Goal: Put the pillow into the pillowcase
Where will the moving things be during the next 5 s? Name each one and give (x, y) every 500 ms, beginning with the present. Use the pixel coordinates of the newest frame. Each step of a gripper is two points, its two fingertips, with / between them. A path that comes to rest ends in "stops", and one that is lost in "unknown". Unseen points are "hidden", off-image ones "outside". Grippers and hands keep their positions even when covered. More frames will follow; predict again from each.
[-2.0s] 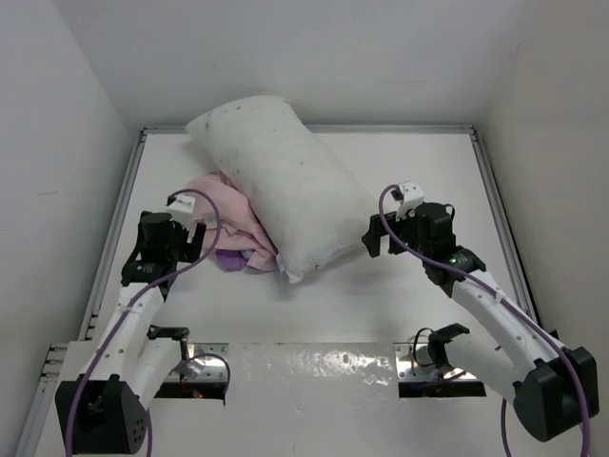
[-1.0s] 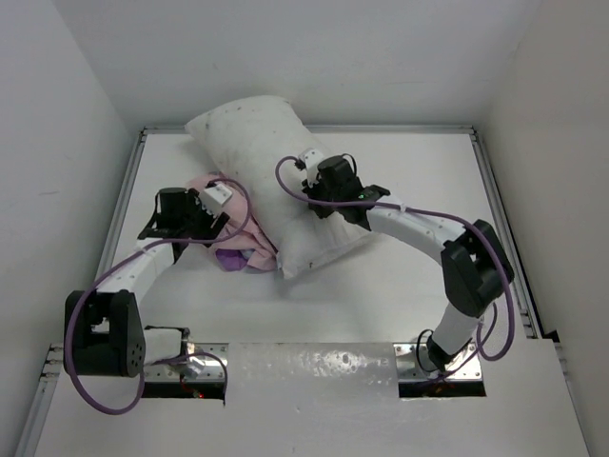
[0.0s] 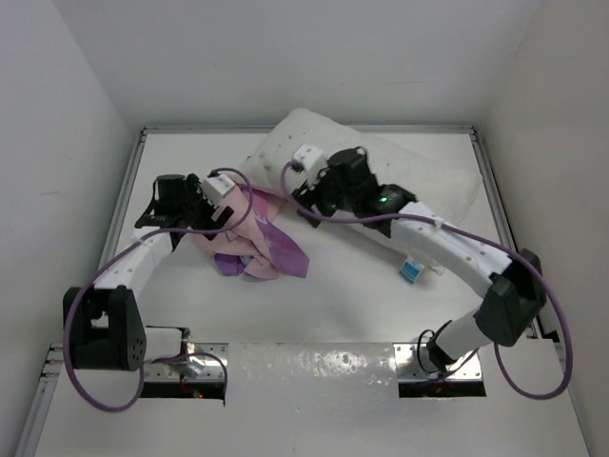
white pillow: (367, 189) (367, 189) (367, 189) (367, 189) (367, 189) (367, 189) (367, 189) (367, 189) (370, 192) (382, 203) (374, 256)
pink and purple pillowcase: (244, 227) (242, 225) (226, 208) (243, 215) (256, 218) (254, 221) (250, 213) (238, 203) (221, 205) (193, 209) (182, 210)
robot's left gripper: (199, 200)/(222, 223) (214, 209)/(217, 212) (186, 170)/(189, 172) (193, 193)/(213, 221) (214, 207)/(229, 225) (228, 200)/(233, 206) (224, 197)/(226, 199) (158, 135)/(161, 137) (130, 149)/(132, 150) (124, 146)/(126, 146) (139, 153)/(142, 153)
robot's right gripper: (298, 212)/(313, 191) (265, 265)/(276, 250) (275, 198)/(276, 198) (293, 127)/(294, 127) (307, 162)/(307, 162) (312, 172)/(313, 172) (312, 172)/(313, 172) (280, 139)/(311, 120) (326, 196)/(350, 174) (357, 197)/(357, 196) (345, 244)/(364, 215)

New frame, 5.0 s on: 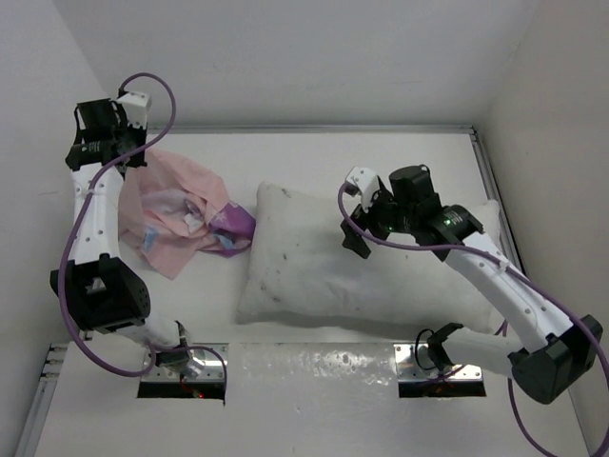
white pillow: (373, 259) (365, 248) (361, 256) (323, 261) (297, 247) (313, 239) (324, 234) (325, 234) (325, 234) (324, 216) (318, 197)
pink and purple pillowcase: (182, 210) (183, 211) (185, 212) (186, 209) (193, 209) (212, 194) (224, 184) (226, 183) (226, 183) (222, 181) (210, 200)
robot's left gripper: (140, 153)/(142, 153) (152, 158)/(154, 158) (162, 158)/(164, 159) (177, 151)/(179, 152) (194, 167)/(196, 169) (201, 191)/(202, 192) (201, 182)/(219, 193) (178, 202)/(198, 209) (195, 208)/(209, 210) (191, 190)/(193, 191) (198, 207)/(199, 209)
robot's right gripper: (343, 242)/(363, 213) (278, 194)/(301, 176) (285, 216)/(287, 214) (238, 222)/(238, 221) (210, 202)/(211, 201) (243, 168)/(244, 167) (260, 153)/(283, 149) (257, 185)/(278, 162) (256, 243)/(270, 211) (268, 186)/(269, 186) (264, 159)/(265, 158)

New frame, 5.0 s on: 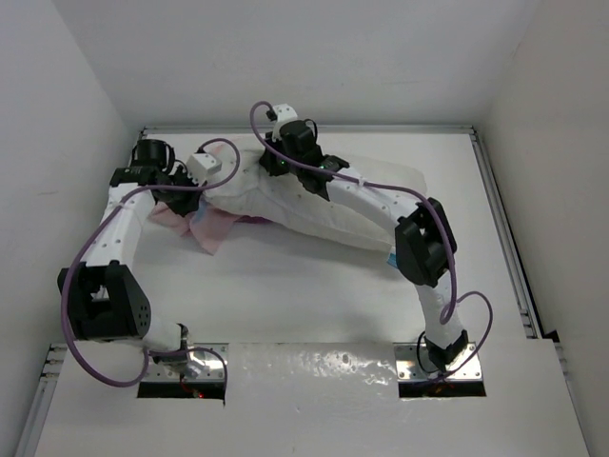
white pillow: (318, 196) (314, 194) (313, 194) (314, 197) (314, 197) (312, 205) (297, 212) (311, 199) stops
pink and purple pillowcase: (209, 201) (194, 214) (192, 211) (198, 201) (199, 199) (202, 198) (192, 206) (207, 175) stops
robot's left gripper: (198, 207)/(199, 209) (216, 215)/(217, 217) (205, 187)/(216, 197) (207, 173)/(221, 177) (216, 157)/(218, 157) (236, 145)/(238, 146) (237, 170)/(238, 172) (237, 189)/(239, 191) (200, 175)/(213, 184) (182, 200)/(202, 210) (191, 193)/(193, 194)
robot's right gripper: (264, 159)/(265, 158) (262, 168)/(263, 168) (265, 200)/(268, 199) (250, 200)/(273, 181) (250, 149)/(276, 135) (259, 174)/(259, 173) (238, 178)/(239, 178) (262, 150)/(263, 150) (274, 151)/(291, 142) (240, 215)/(255, 182) (249, 205)/(253, 199)

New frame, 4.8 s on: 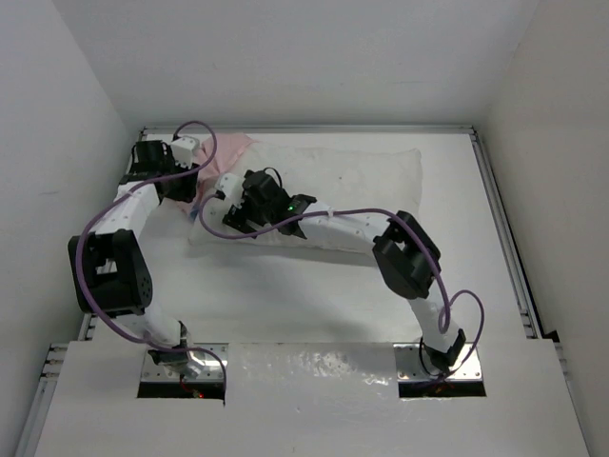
white pillow: (312, 198) (313, 197) (315, 196) (317, 197) (317, 197) (317, 194) (317, 180) (316, 168) (314, 163) (309, 165) (307, 166)
pink and purple pillowcase: (209, 174) (211, 170) (213, 166) (215, 164) (215, 164) (212, 163) (210, 175) (202, 188) (196, 193) (193, 189) (191, 188)
robot's left gripper: (183, 189)/(196, 193) (194, 191)/(197, 192) (197, 178)/(214, 185) (194, 164)/(211, 169) (213, 168)/(225, 180) (211, 163)/(213, 164) (214, 168)/(215, 169) (246, 173)/(246, 175) (228, 165)/(239, 174) (172, 192)/(175, 192) (191, 220)/(208, 222)
robot's right gripper: (244, 222)/(259, 192) (248, 192)/(249, 191) (249, 194)/(250, 193) (249, 196)/(249, 195) (249, 198)/(250, 197) (250, 192)/(251, 191) (260, 140)/(261, 139) (262, 150)/(263, 150) (248, 179)/(279, 169) (244, 197)/(256, 178) (233, 234)/(241, 201)

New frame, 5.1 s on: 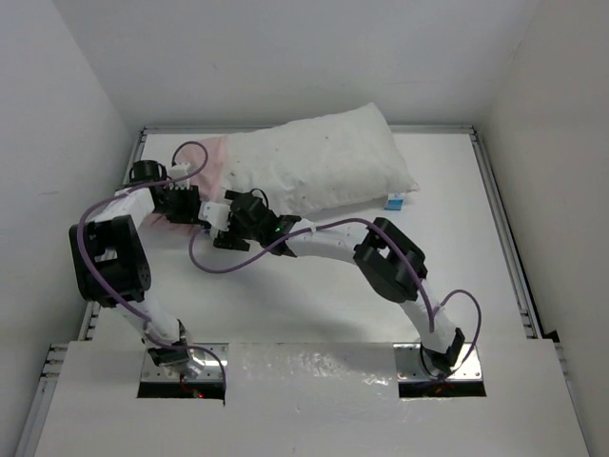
white pillow: (307, 166) (307, 161) (307, 158) (307, 157) (300, 156) (296, 155) (298, 155) (299, 162) stops
pink and purple pillowcase: (191, 188) (197, 173) (200, 167) (202, 165) (195, 174) (193, 187) (195, 192) (193, 203) (193, 204) (195, 202) (195, 197)
robot's left gripper: (198, 221)/(206, 221) (203, 213)/(205, 213) (174, 210)/(196, 215) (177, 200)/(199, 203) (193, 200)/(195, 201) (209, 204)/(209, 205) (225, 201)/(226, 202) (220, 189)/(225, 197) (207, 168)/(218, 174) (215, 166)/(217, 166) (222, 152)/(224, 153)
robot's right gripper: (233, 233)/(241, 202) (226, 195)/(226, 194) (226, 179)/(227, 179) (226, 179)/(226, 179) (218, 171)/(219, 171) (207, 165)/(208, 165) (213, 167)/(214, 167) (220, 197)/(220, 196) (220, 200)/(220, 199) stops

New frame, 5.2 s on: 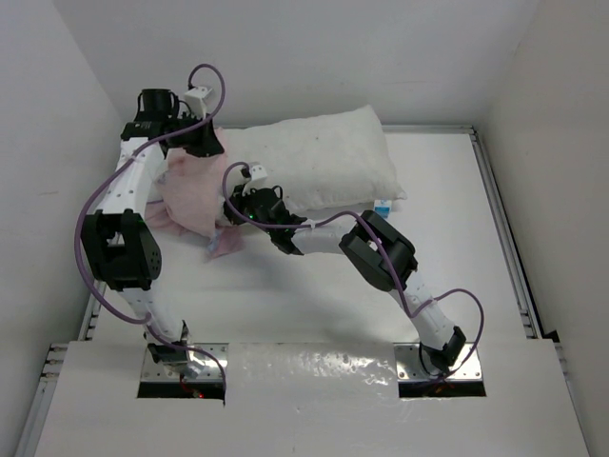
white pillow: (299, 162) (302, 159) (300, 158) (299, 160) (299, 159) (302, 158) (309, 158) (321, 156) (320, 156) (315, 165) (301, 202)
pink and purple pillowcase: (195, 196) (194, 187) (192, 187) (195, 190) (194, 187) (195, 172) (203, 157) (214, 160) (215, 160) stops
robot's left gripper: (224, 149)/(226, 150) (234, 145)/(235, 146) (219, 143)/(227, 148) (203, 174)/(214, 178) (214, 165)/(216, 166) (223, 152)/(225, 153) (236, 159)/(237, 161) (235, 179)/(236, 180) (236, 177)/(237, 178) (234, 174)/(236, 174) (226, 170)/(228, 171)
robot's right gripper: (221, 204)/(222, 203) (219, 170)/(220, 170) (219, 178)/(220, 178) (217, 187)/(218, 187) (216, 185)/(217, 184) (209, 157)/(210, 156) (218, 149)/(219, 148) (234, 197)/(260, 185) (298, 175)/(329, 161) (337, 158)/(341, 156) (279, 223)/(279, 223)

